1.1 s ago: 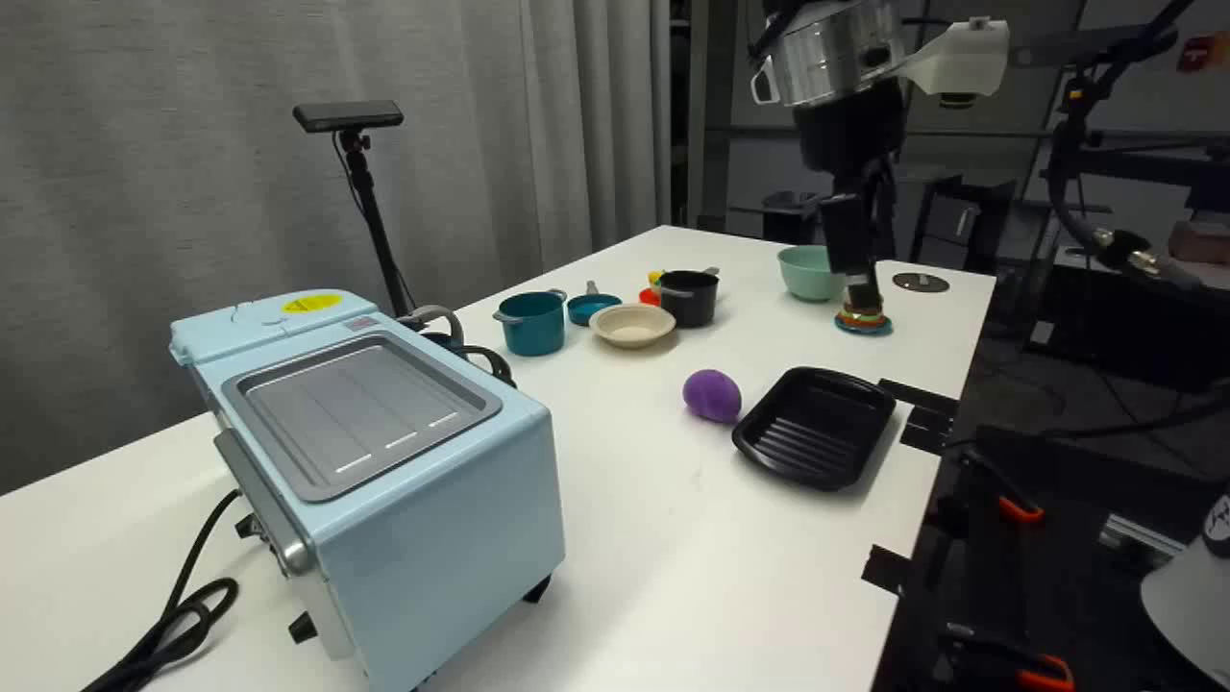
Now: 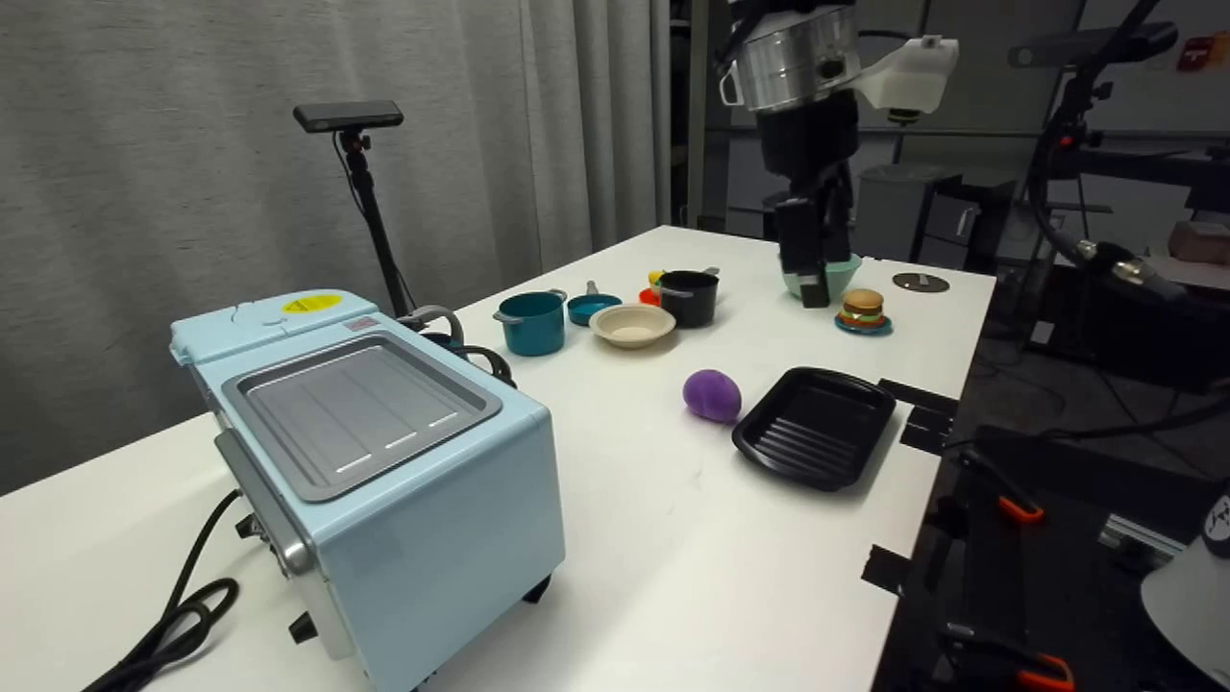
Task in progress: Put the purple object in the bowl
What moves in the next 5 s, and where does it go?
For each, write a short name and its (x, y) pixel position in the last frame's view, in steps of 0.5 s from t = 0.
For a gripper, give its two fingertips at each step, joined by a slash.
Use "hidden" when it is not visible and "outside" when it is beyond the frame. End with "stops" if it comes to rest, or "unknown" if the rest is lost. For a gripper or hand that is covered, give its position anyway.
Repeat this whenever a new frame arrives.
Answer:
purple plush toy: (711, 396) (711, 396) (711, 396) (711, 397) (711, 399) (696, 354) (676, 258) (658, 221) (639, 254) (630, 287) (633, 295)
robot gripper: (817, 306)/(838, 273) (767, 330)/(793, 297) (717, 355)/(749, 321) (685, 381)/(716, 348) (687, 409)/(706, 381) (671, 362)/(689, 340) (653, 258)/(674, 244) (638, 218)/(660, 209) (619, 251)/(644, 242) (607, 283)/(638, 273) (601, 288)/(645, 277)

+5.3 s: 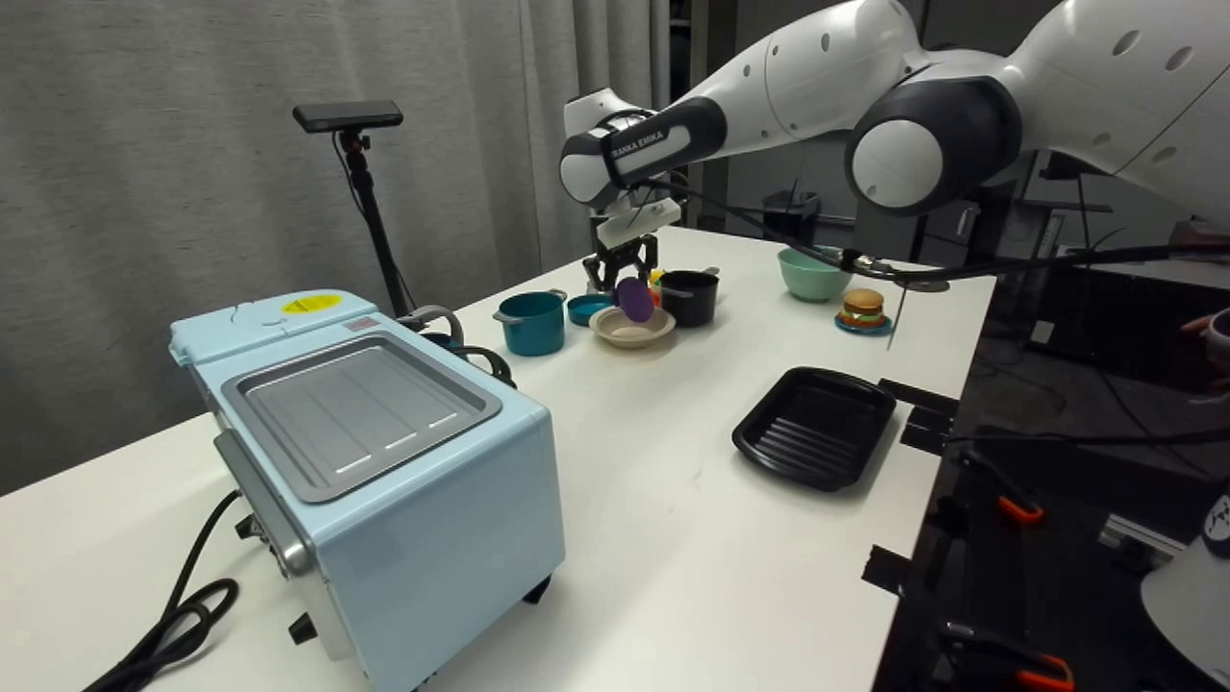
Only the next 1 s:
robot gripper: (598, 290)/(650, 279) (597, 261)/(643, 245) (588, 221)/(636, 208)

